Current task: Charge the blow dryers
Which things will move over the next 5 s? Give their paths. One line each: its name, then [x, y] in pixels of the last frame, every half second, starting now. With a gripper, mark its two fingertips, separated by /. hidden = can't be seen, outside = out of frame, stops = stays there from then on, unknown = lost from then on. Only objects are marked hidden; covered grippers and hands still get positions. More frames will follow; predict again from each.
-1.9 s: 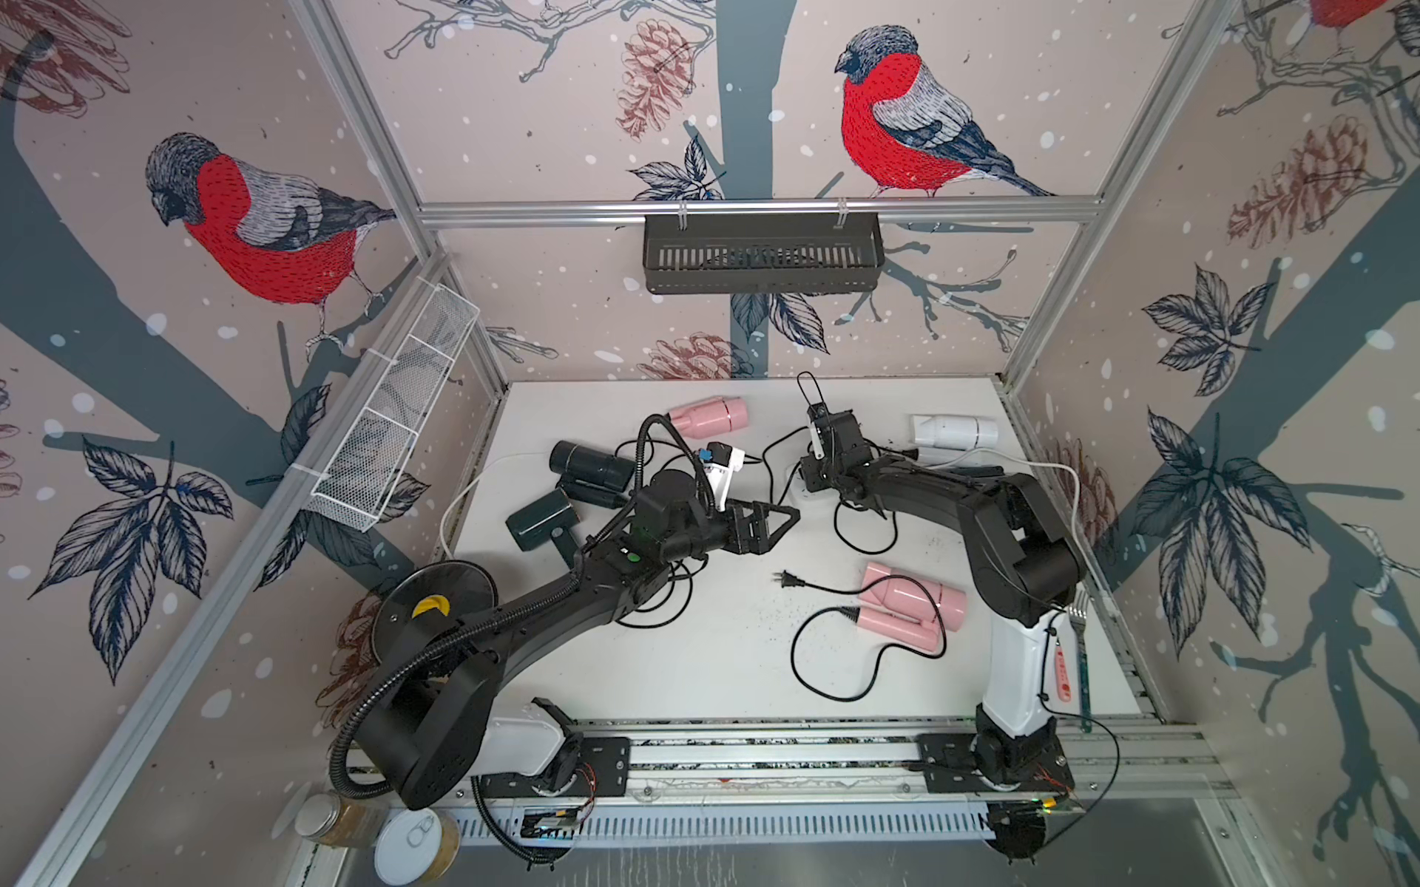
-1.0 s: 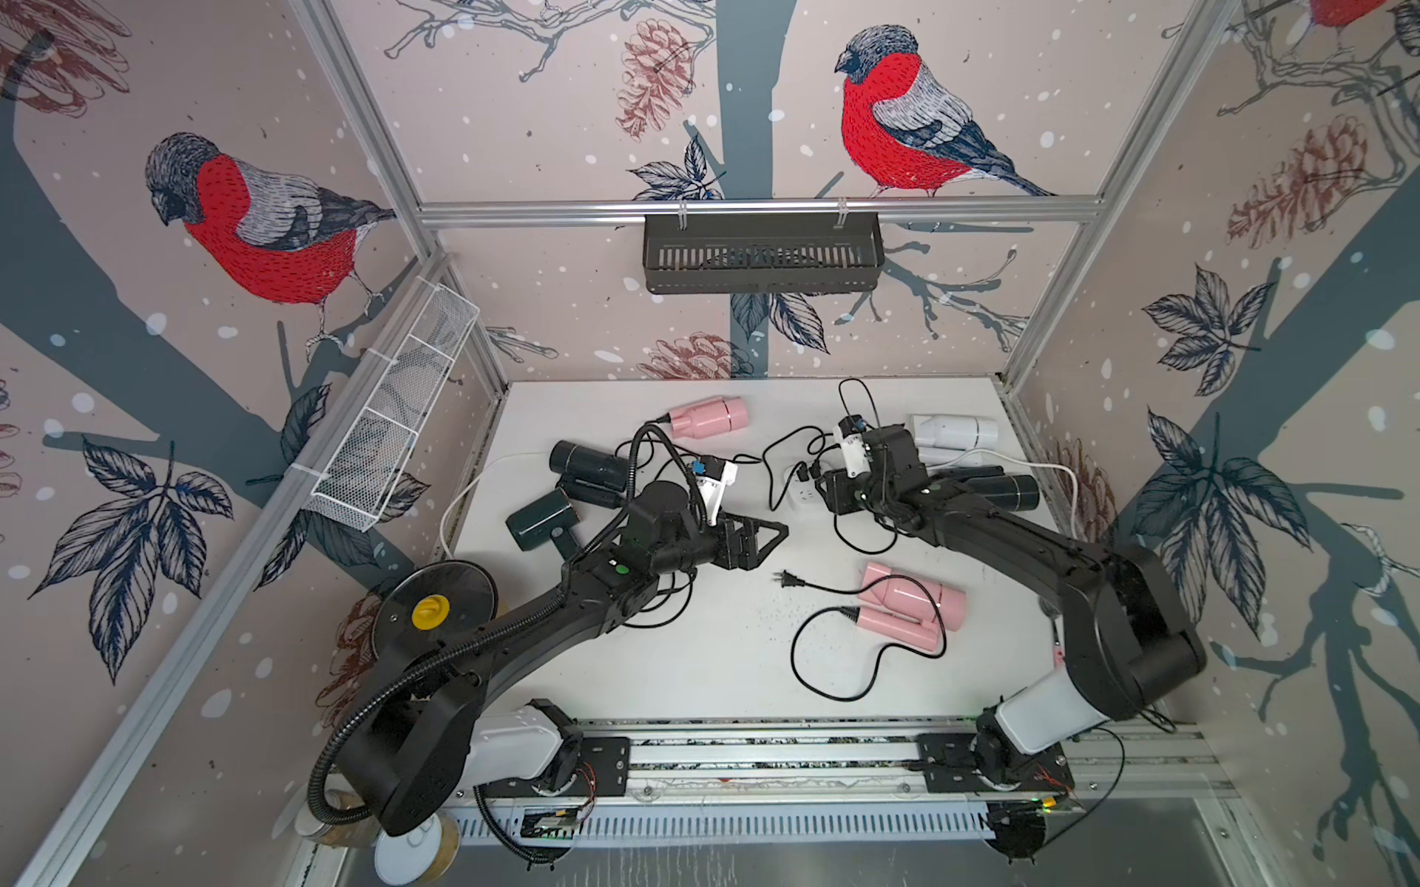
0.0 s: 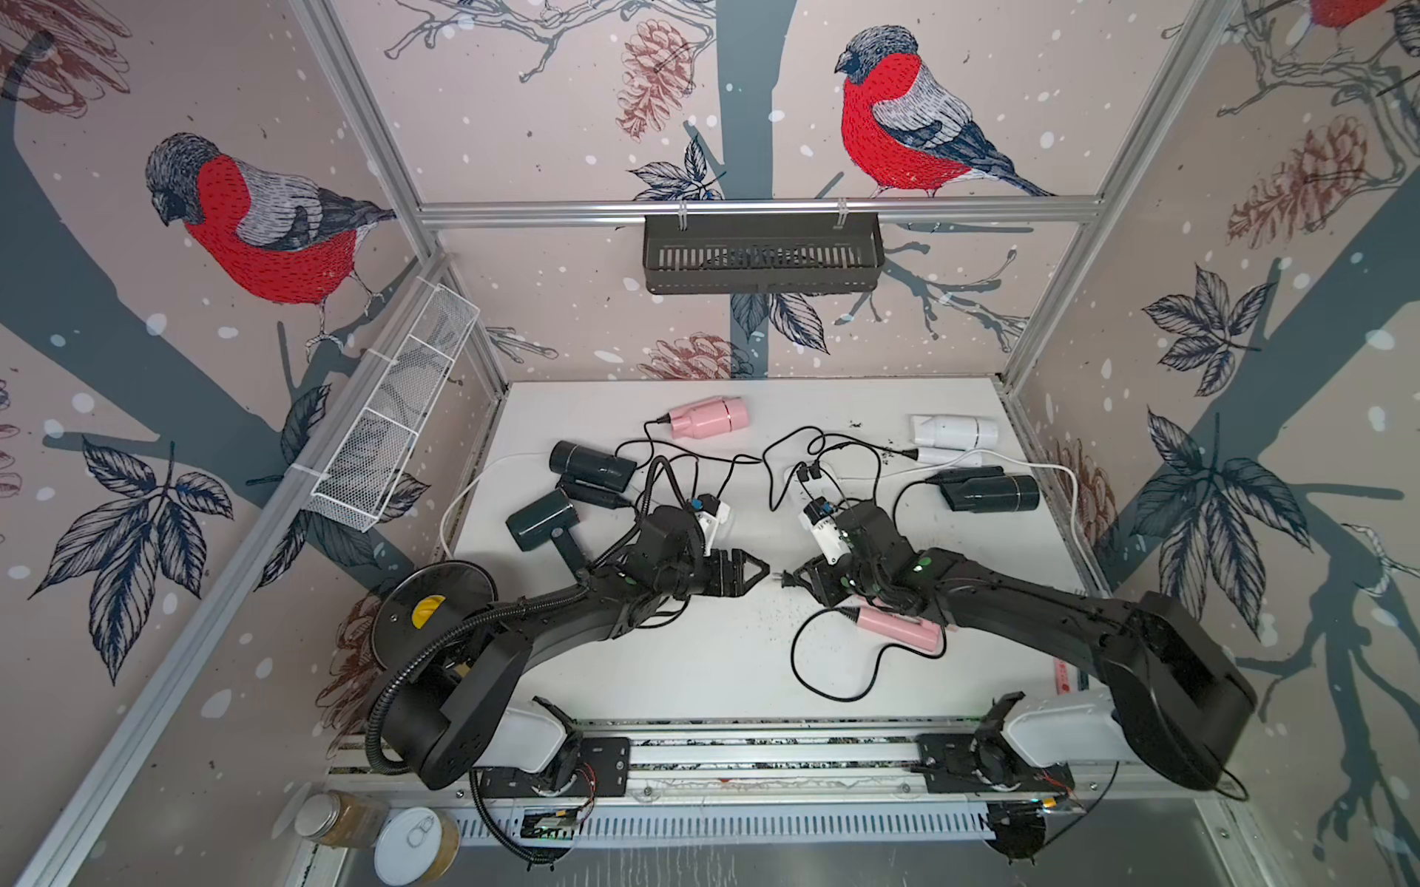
robot's left gripper: [740, 569]/[769, 570] [741, 564]/[768, 563] [741, 565]/[767, 562] [747, 565]/[768, 557] [750, 563]/[769, 555] [744, 562]/[765, 556] [743, 563]/[764, 555] [750, 563]/[769, 555] [768, 562]/[779, 555] stops
robot's right gripper: [795, 576]/[813, 566] [789, 588]/[806, 576] [785, 585]/[796, 576] [791, 582]/[797, 577] [783, 588]/[794, 578] [776, 593]/[787, 582] [777, 586]/[784, 580] [781, 570]/[787, 564] [779, 575]/[785, 569] [779, 575]/[785, 569] [776, 573]/[792, 560]

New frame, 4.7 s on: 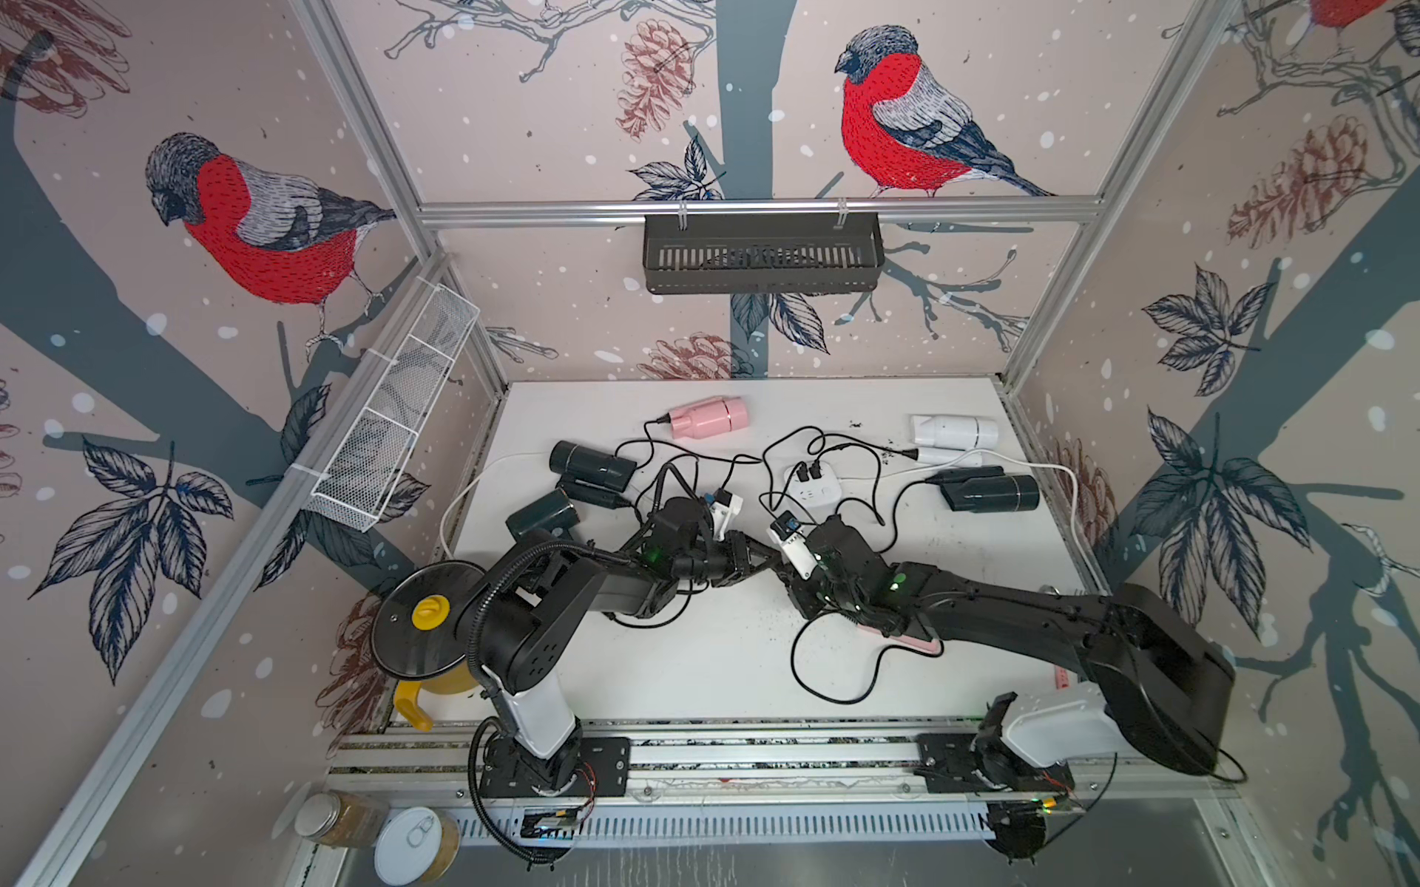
black plug of the folded pink blow dryer: [781, 561] [783, 552] [779, 520] [783, 513] [785, 510] [788, 512] [789, 514] [792, 516] [814, 510] [828, 479] [823, 472]
robot's left gripper: [776, 561]/[781, 557] [773, 538]/[777, 534] [771, 510]/[773, 506] [778, 504]/[779, 501] [780, 505]/[781, 502] [785, 508]/[786, 505] [787, 511]/[787, 507] [790, 513]/[790, 510] [789, 517]/[792, 503] [772, 509]/[800, 506] [751, 526]/[786, 533]
robot's right gripper: [779, 575]/[785, 569] [787, 565]/[806, 554] [779, 554]/[788, 559] [784, 525]/[780, 535] [799, 518]/[794, 528] [806, 518]/[801, 528] [802, 511]/[800, 517] [798, 514]/[797, 517] [816, 506]/[816, 509] [824, 474]/[829, 476] [817, 470]/[824, 469]

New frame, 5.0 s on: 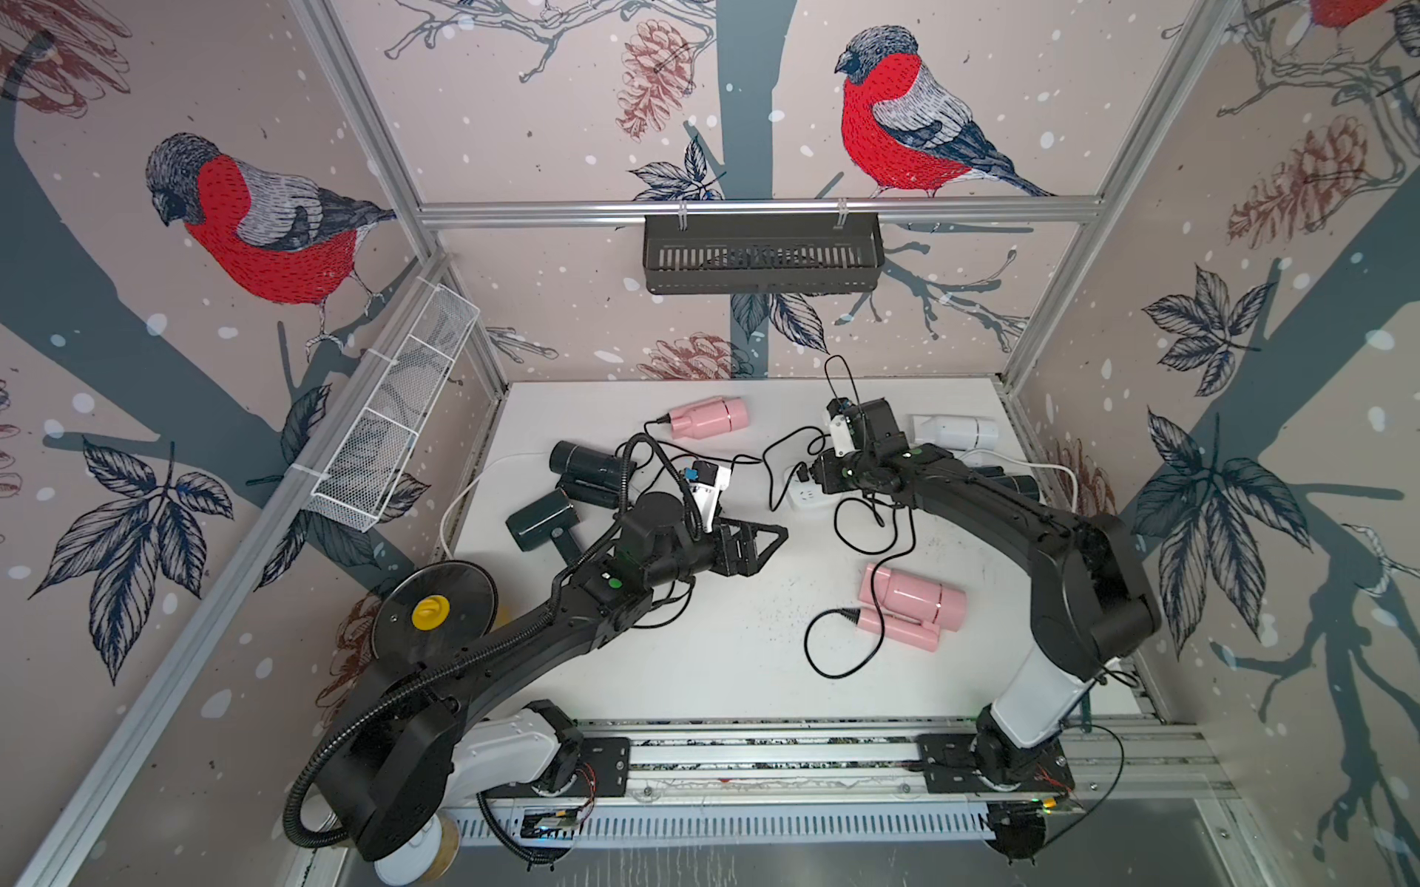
robot's left gripper: [751, 526]/[786, 533] [752, 534]/[788, 542] [752, 536]/[788, 544] [753, 538]/[788, 545] [753, 538]/[788, 546] [748, 537]/[783, 546] [745, 541]/[781, 549] [744, 540]/[780, 549] [736, 531]/[774, 541] [728, 517]/[767, 526] [713, 516]/[750, 523]

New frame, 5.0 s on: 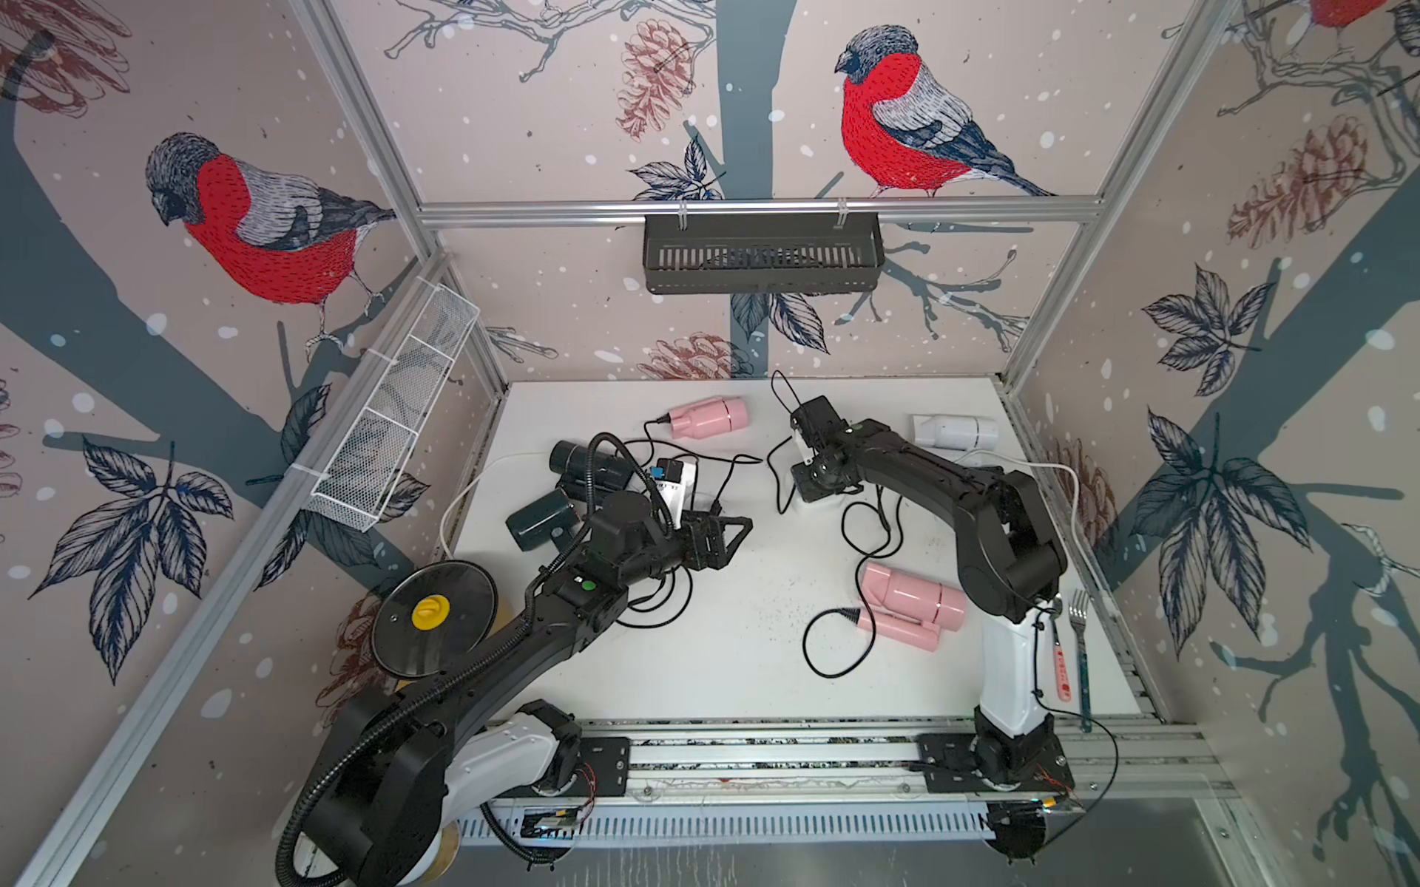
white power strip: [816, 490] [815, 494] [813, 493] [816, 494] [825, 500] [842, 521] [854, 536] [858, 539] stops
robot's left gripper: [713, 516]/[750, 523] [713, 513]/[748, 523] [712, 515]/[747, 525] [712, 510]/[747, 518] [701, 502]/[741, 507] [653, 485]/[703, 486] [559, 509]/[614, 496] [550, 512]/[605, 504] [547, 502]/[600, 495] stops
robot's right gripper: [808, 488]/[815, 485] [808, 498]/[814, 496] [805, 492]/[812, 489] [799, 499]/[820, 491] [796, 505]/[838, 493] [846, 509]/[899, 501] [897, 493]/[956, 504] [932, 505]/[992, 525] [948, 502]/[1009, 523] [937, 503]/[998, 512] [935, 496]/[992, 503]

